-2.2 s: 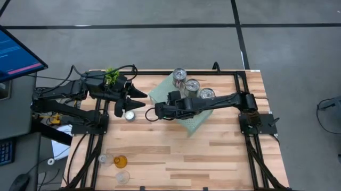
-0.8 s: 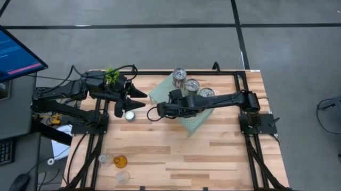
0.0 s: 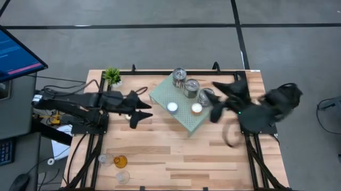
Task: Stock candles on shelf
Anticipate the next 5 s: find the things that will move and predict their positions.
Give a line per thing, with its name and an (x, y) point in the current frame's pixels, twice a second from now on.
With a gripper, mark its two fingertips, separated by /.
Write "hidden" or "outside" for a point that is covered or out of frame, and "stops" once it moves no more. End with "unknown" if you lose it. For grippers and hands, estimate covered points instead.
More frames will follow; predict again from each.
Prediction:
blue tealight candle: (172, 108) (172, 108) (177, 104) (181, 102) stops
robot's left gripper: (151, 107)/(152, 115) (163, 114)/(163, 115) (171, 110)/(171, 110) (178, 108)/(178, 108) (175, 105)/(175, 105) (176, 102)/(176, 102) (176, 100)/(176, 100) (175, 105)/(175, 105) (175, 102)/(175, 102) (148, 114)/(148, 118) (136, 127)/(139, 133)
robot's right gripper: (203, 91)/(211, 83) (222, 90)/(223, 89) (223, 92)/(223, 92) (224, 96)/(224, 96) (224, 96)/(224, 96) (224, 96)/(224, 96) (224, 96)/(224, 96) (224, 96)/(224, 96) (224, 96)/(224, 96) (223, 98)/(224, 96) (217, 108)/(224, 97)

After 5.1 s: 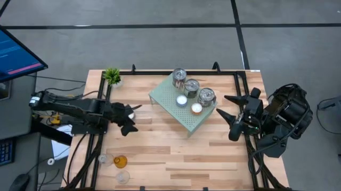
robot's left gripper: (135, 125)/(137, 131) (125, 118)/(130, 124) (123, 115)/(128, 121) (131, 115)/(135, 121) (133, 109)/(138, 116) (133, 104)/(140, 109) (131, 109)/(139, 114) (131, 111)/(139, 117) (133, 111)/(140, 118) (129, 113)/(137, 120) (129, 115)/(136, 121)
robot's right gripper: (217, 109)/(224, 97) (217, 109)/(224, 97) (217, 110)/(224, 97) (217, 110)/(224, 97) (217, 109)/(224, 97) (217, 109)/(224, 97) (217, 110)/(224, 98) (214, 110)/(221, 97) (213, 109)/(220, 97) (210, 110)/(217, 98) (206, 109)/(214, 98)

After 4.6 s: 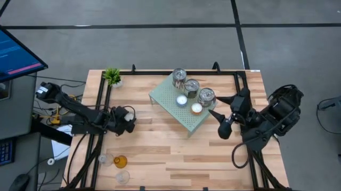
grey tealight candle: (129, 117) (129, 117) (129, 117) (133, 117) (143, 108) (150, 86) (165, 88) (166, 89) stops
robot's left gripper: (130, 113)/(137, 120) (129, 115)/(136, 121) (129, 116)/(135, 122) (133, 117)/(139, 122) (144, 107)/(150, 112) (150, 82)/(157, 88) (166, 85)/(172, 92) stops

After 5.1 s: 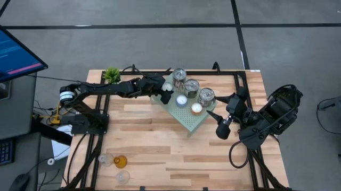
robot's left gripper: (168, 85)/(173, 92) (168, 86)/(174, 92) (169, 86)/(175, 93) (168, 84)/(175, 92) (157, 82)/(161, 89) (129, 80)/(129, 84) (131, 85)/(130, 88) (131, 85)/(130, 88) (131, 85)/(130, 88) (130, 84)/(129, 87) (128, 83)/(127, 86)
robot's right gripper: (207, 110)/(214, 98) (207, 110)/(214, 98) (207, 110)/(214, 98) (207, 112)/(213, 99) (203, 105)/(210, 95) (181, 99)/(181, 99) (177, 102)/(177, 102) (185, 93)/(185, 93) (188, 89)/(188, 89) (178, 100)/(178, 100) (175, 109)/(175, 109)

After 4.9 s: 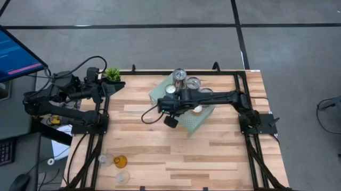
robot's left gripper: (129, 83)/(128, 86) (128, 83)/(126, 85) (128, 82)/(126, 85) (128, 83)/(126, 85) (138, 95)/(138, 99) (127, 129)/(129, 135) (114, 144)/(118, 150) (93, 156)/(97, 163) (105, 153)/(108, 161) (115, 154)/(117, 166) (116, 155)/(118, 168)
robot's right gripper: (174, 109)/(174, 109) (179, 103)/(179, 103) (178, 105)/(178, 105) (181, 119)/(181, 119) (193, 108)/(193, 108) (211, 103)/(211, 103) (212, 111)/(212, 111) (213, 114)/(213, 114) (213, 113)/(213, 113) (213, 116)/(213, 116) (214, 117)/(214, 117)

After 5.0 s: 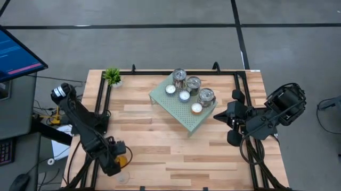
amber glass candle holder: (120, 161) (120, 161) (121, 160) (124, 155) (126, 151) (123, 149) (120, 147) (125, 147) (134, 149) stops
robot's left gripper: (116, 155)/(118, 168) (115, 156)/(117, 168) (117, 157)/(118, 165) (121, 153)/(122, 159) (133, 138)/(134, 143) (120, 136)/(124, 141) (106, 145)/(108, 147) (115, 149)/(115, 149) (130, 142)/(130, 142) (130, 139)/(131, 140) (124, 138)/(123, 143)
robot's right gripper: (214, 117)/(214, 117) (214, 117)/(214, 117) (214, 117)/(214, 117) (214, 118)/(214, 118) (214, 118)/(214, 118) (214, 119)/(214, 119) (214, 119)/(214, 119) (214, 119)/(214, 119) (214, 119)/(214, 119) (213, 116)/(213, 116) (212, 108)/(212, 108)

